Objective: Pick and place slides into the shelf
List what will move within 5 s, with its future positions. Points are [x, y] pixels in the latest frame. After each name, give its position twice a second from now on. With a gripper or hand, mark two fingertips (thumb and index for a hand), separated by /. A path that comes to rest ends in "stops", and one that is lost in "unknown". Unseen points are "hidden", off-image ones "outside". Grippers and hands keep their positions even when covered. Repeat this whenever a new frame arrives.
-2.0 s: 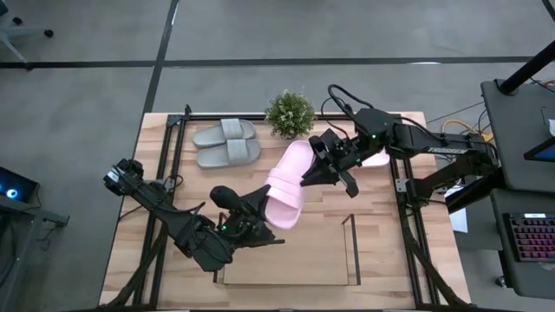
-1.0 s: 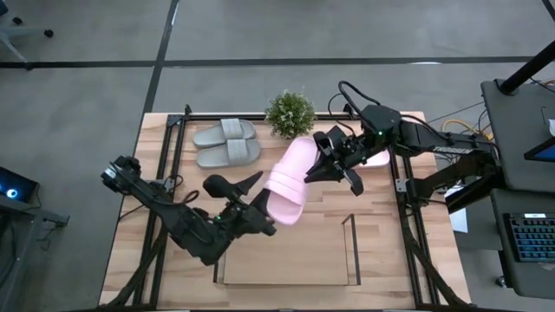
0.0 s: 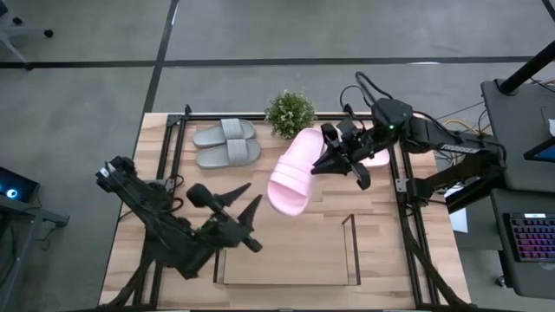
pink slide sandal: [296, 172] [287, 190] [278, 208] [268, 222] [258, 234] [251, 246] [247, 252] [243, 255] [240, 255] stops
robot's left gripper: [249, 183]/[259, 192] [209, 164]/[218, 176] [199, 163]/[207, 175] stops
robot's right gripper: [311, 171]/[311, 171] [307, 187]/[307, 187] [289, 210]/[289, 210] [275, 232]/[275, 232] [264, 239]/[264, 239] [257, 253]/[257, 253] [251, 257]/[251, 257] [249, 260]/[249, 260] [247, 258]/[247, 258] stops

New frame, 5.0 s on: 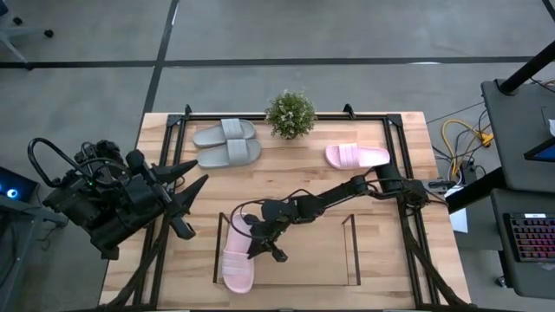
robot's left gripper: [198, 161]/[206, 173] [198, 162]/[207, 173] [199, 164]/[208, 176] [201, 166]/[210, 178] [201, 165]/[209, 177] [192, 168]/[194, 185] [225, 205]/[219, 222] [242, 133]/[241, 146] [188, 134]/[189, 145] [180, 140]/[180, 148] [185, 139]/[186, 148]
robot's right gripper: [247, 257]/[246, 257] [249, 259]/[245, 253] [250, 254]/[245, 246] [250, 244]/[245, 235] [255, 212]/[252, 203] [291, 166]/[291, 158] [301, 152]/[302, 144] [301, 149]/[302, 142] [301, 146]/[304, 138] [305, 150]/[313, 142] [331, 138]/[340, 138]

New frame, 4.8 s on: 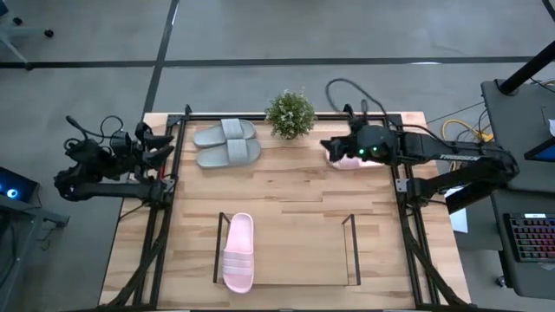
pink slide sandal: [357, 156] [357, 156] [357, 156] [357, 156] [357, 156] [357, 156] [356, 156] [354, 151] [348, 144] [345, 141] [325, 167]
robot's left gripper: [183, 140]/[183, 148] [189, 140]/[190, 149] [191, 139]/[193, 147] [192, 138]/[194, 146] [192, 137]/[194, 145] [192, 137]/[194, 145] [192, 137]/[194, 145] [191, 136]/[194, 144] [192, 139]/[194, 147] stops
robot's right gripper: [321, 141]/[331, 139] [336, 138]/[346, 140] [348, 146]/[359, 147] [351, 152]/[361, 154] [347, 155]/[357, 157] [348, 156]/[355, 158] [351, 159]/[353, 160] [346, 153]/[346, 153] [348, 145]/[348, 145] [344, 146]/[344, 146] [328, 173]/[328, 173]

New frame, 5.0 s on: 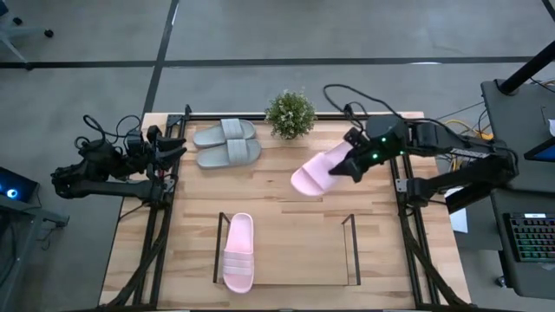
pink slide sandal: [325, 167] [301, 179] [296, 198] [292, 218] [283, 231] [276, 239] [272, 247] [271, 250] stops
robot's right gripper: [328, 173]/[328, 173] [308, 187]/[308, 187] [303, 207]/[303, 207] [299, 224]/[299, 224] [292, 239]/[292, 239] [282, 245]/[282, 245] [277, 252]/[277, 252] [277, 257]/[277, 257] stops

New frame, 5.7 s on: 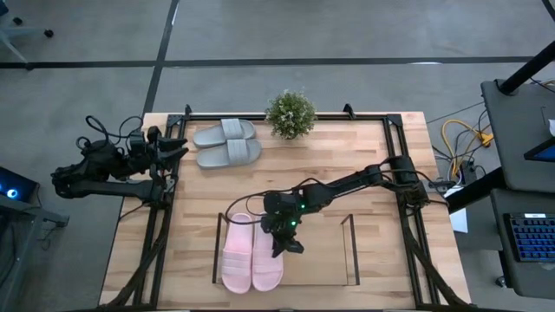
robot's left gripper: [194, 143]/[196, 150] [194, 143]/[196, 150] [195, 143]/[196, 151] [195, 143]/[196, 151] [195, 144]/[196, 151] [202, 145]/[204, 155] [217, 142]/[220, 153] [224, 137]/[226, 146] [228, 147]/[229, 156] [220, 159]/[218, 168] [221, 143]/[221, 152]
robot's right gripper: [273, 257]/[273, 257] [271, 258]/[269, 254] [266, 248]/[264, 241] [253, 231]/[253, 224] [224, 208]/[223, 199] [234, 183]/[234, 175] [267, 172]/[267, 172] [281, 179]/[282, 178] [298, 167]/[298, 166] [310, 157]/[311, 157] [301, 161]/[305, 156]

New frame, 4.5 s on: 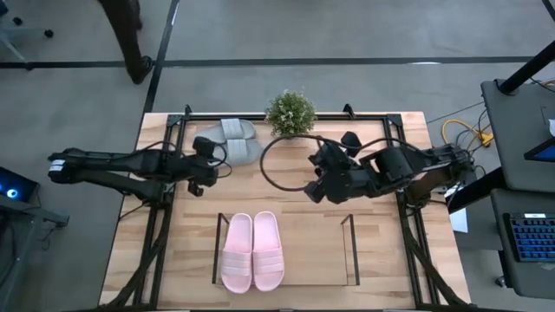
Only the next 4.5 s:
gray slide sandal: [225, 133] [225, 133] [225, 133] [225, 133] [225, 133] [225, 133] [225, 133] [225, 133] [223, 130] [219, 122]
human hand: outside outside outside outside outside outside [195, 306]/[190, 297] [197, 304]/[192, 296] [190, 307]/[184, 299] [179, 310]/[174, 303]
robot's left gripper: [220, 159]/[218, 168] [221, 143]/[221, 152] [218, 139]/[216, 147] [225, 133]/[223, 140] [222, 134]/[219, 140] [227, 128]/[224, 135] [229, 125]/[226, 132] [229, 127]/[228, 130] [225, 124]/[225, 124] [220, 114]/[220, 114]
robot's right gripper: [310, 157]/[311, 157] [301, 161]/[305, 156] [298, 171]/[300, 165] stops

